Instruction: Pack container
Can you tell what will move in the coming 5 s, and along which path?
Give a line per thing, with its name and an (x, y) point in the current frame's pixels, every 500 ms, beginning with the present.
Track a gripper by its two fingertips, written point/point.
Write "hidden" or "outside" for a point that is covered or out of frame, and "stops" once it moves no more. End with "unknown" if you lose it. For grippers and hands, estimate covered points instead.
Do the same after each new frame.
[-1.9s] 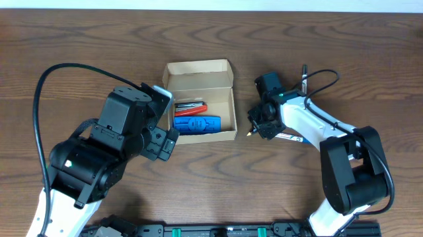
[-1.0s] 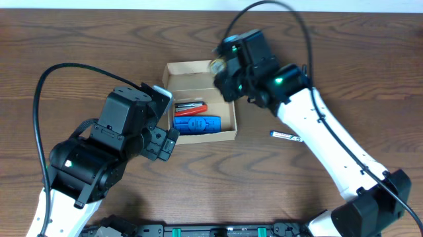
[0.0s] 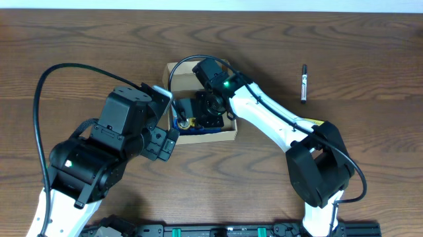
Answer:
robot's right gripper: (195, 126)/(194, 117) (195, 128)/(195, 111) (258, 80)/(274, 59) (325, 92)/(348, 83) (308, 106)/(332, 95) (303, 73)/(330, 49) (290, 99)/(308, 72) (291, 94)/(317, 76) (306, 113)/(334, 130) (313, 111)/(324, 140) (312, 114)/(318, 137)

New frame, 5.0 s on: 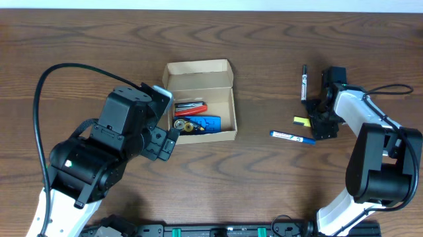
yellow highlighter: (312, 123) (308, 112) (304, 101) (288, 99) (254, 109) (226, 117) stops
robot's right gripper: (312, 114)/(318, 137) (318, 120)/(320, 127) (317, 124)/(318, 126) (276, 84)/(278, 85) (231, 101)/(233, 101) (226, 106)/(228, 106) (226, 102)/(228, 102) (224, 92)/(226, 92) (218, 98)/(233, 96) (227, 103)/(254, 95) (286, 81)/(319, 78)

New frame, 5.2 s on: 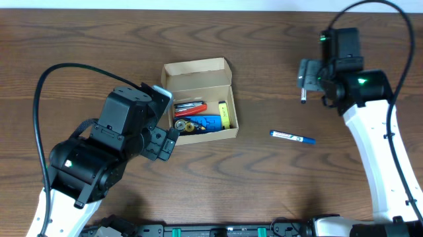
black-capped marker: (304, 84) (304, 84) (304, 84) (303, 81) (302, 78) (267, 86) (209, 103) (205, 113) stops
robot's right gripper: (306, 70)/(339, 74) (298, 72)/(323, 78) (298, 82)/(315, 89) (301, 85)/(307, 87) (303, 94)/(303, 94) (258, 70)/(259, 70) (203, 105)/(203, 104) (200, 119)/(201, 108) (205, 111)/(208, 96) (272, 122)/(288, 106) (281, 132)/(297, 120)

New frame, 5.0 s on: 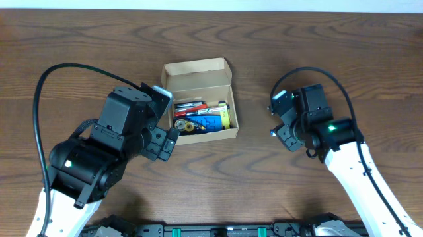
cardboard box with hinged lid: (200, 101) (200, 101) (200, 101) (200, 101) (200, 101) (200, 101) (200, 101) (200, 101) (200, 101) (205, 102) (211, 103)
correction tape dispenser: (189, 126) (189, 126) (189, 126) (189, 126) (189, 126) (189, 126) (189, 126) (189, 127) (190, 128) (193, 130) (198, 132)
yellow highlighter: (224, 115) (224, 115) (224, 115) (224, 115) (224, 115) (224, 115) (224, 115) (224, 115) (224, 115) (229, 117) (234, 120)
black-capped marker: (207, 111) (207, 111) (207, 111) (207, 111) (207, 111) (207, 111) (207, 110) (208, 110) (208, 109) (213, 111) (218, 113)
blue-capped marker: (292, 136) (292, 136) hidden (289, 142) (288, 128) hidden (199, 110) (201, 112) (203, 114) (209, 116) (216, 118)
red stapler: (190, 109) (190, 109) (190, 109) (190, 109) (190, 109) (190, 109) (190, 109) (190, 109) (190, 109) (194, 111) (199, 114)
blue rectangular eraser: (198, 124) (198, 124) (198, 124) (198, 124) (198, 124) (198, 124) (198, 124) (198, 124) (198, 124) (203, 126) (208, 127)
robot's left gripper: (137, 113)/(172, 131) (137, 113)/(172, 131) (137, 113)/(172, 131) (137, 113)/(172, 131) (137, 113)/(172, 131) (137, 113)/(172, 131) (137, 113)/(172, 131) (137, 113)/(172, 131) (132, 122)/(168, 140) (132, 122)/(167, 140) (133, 119)/(169, 137)
robot's right gripper: (281, 132)/(297, 120) (274, 142)/(290, 127) (273, 144)/(288, 130) (279, 133)/(280, 132) (272, 98)/(273, 98) (210, 75)/(211, 74) (183, 106)/(183, 105) (179, 107)/(185, 85) (233, 95)/(247, 85) (229, 102)/(238, 99) (243, 109)/(243, 109)

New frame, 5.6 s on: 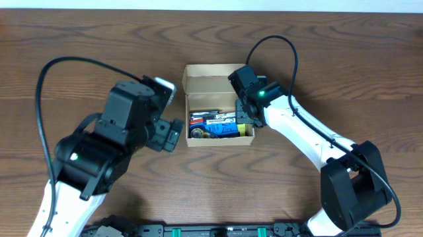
cardboard box with hinged lid: (219, 105) (219, 105) (219, 105) (219, 105) (218, 101) (214, 92) (211, 87) (211, 105) (210, 117) stops
black-capped marker: (225, 116) (225, 116) (225, 116) (224, 116) (224, 115) (221, 112) (220, 109) hidden hidden hidden hidden
robot's left gripper: (141, 104)/(177, 121) (140, 85)/(174, 94) (150, 90)/(161, 88) (172, 91)/(172, 90) (183, 86)/(184, 86) (185, 76)/(185, 76) (186, 75)/(186, 75) (185, 72)/(185, 71) (184, 65)/(184, 65) (177, 97)/(177, 97) (182, 120)/(182, 120)
robot's right gripper: (244, 114)/(265, 114) (249, 91)/(282, 93) (278, 94)/(289, 97) (260, 92)/(260, 92) (244, 85)/(244, 85) (237, 78)/(237, 78) (234, 75)/(234, 75) (237, 67)/(237, 67) (236, 71)/(236, 71) (235, 100)/(235, 100) (234, 127)/(234, 127)

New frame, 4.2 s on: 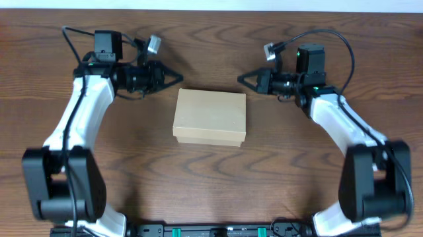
robot's left gripper: (181, 77)/(182, 77) (181, 107)/(182, 107) (181, 125)/(181, 125) (179, 126)/(180, 126) (161, 119)/(188, 127) (160, 126)/(187, 132) (133, 123)/(167, 133) (118, 129)/(152, 135) (128, 132)/(158, 139) stops
robot's right gripper: (239, 78)/(239, 78) (232, 115)/(232, 115) (234, 131)/(234, 131) (235, 126)/(235, 126) (233, 116)/(260, 103) (234, 116)/(261, 103) (234, 116)/(261, 103) (234, 116)/(262, 104) (234, 116)/(262, 103) (234, 116)/(262, 104) (234, 119)/(262, 107)

